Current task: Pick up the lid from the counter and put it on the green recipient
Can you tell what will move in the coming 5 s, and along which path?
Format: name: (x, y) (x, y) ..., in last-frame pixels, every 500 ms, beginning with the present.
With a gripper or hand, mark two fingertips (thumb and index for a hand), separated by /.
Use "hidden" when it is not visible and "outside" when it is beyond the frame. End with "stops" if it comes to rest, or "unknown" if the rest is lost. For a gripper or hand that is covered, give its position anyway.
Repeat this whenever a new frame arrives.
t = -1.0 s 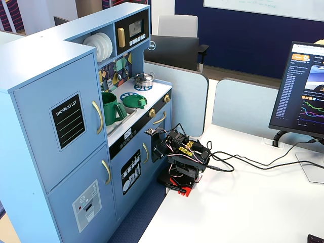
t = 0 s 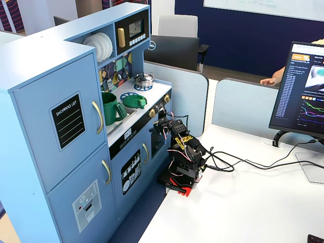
green lid: (135, 101) (135, 101) (135, 101) (135, 101) (134, 98) (127, 86) (116, 81) (110, 88) (107, 93) (107, 96) (108, 96)
black robot gripper: (149, 131)/(150, 130) (138, 114)/(139, 113) (135, 111)/(137, 110) (133, 106)/(138, 103) (137, 100)/(138, 98) (131, 88)/(133, 86) (121, 82)/(124, 80) (114, 88)/(117, 85) (110, 92)/(114, 90) (109, 97)/(114, 94) (111, 96)/(118, 90)
human hand: (268, 84)/(260, 83) (270, 84)/(263, 84) (270, 84)/(263, 84) outside outside outside outside outside outside (279, 81)/(275, 84) (274, 84)/(268, 84)

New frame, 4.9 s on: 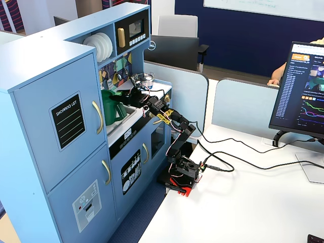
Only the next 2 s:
black robot gripper: (109, 97)/(116, 91) (118, 91)/(129, 84) (136, 134)/(141, 129) (149, 161)/(150, 158) (153, 165)/(153, 162)

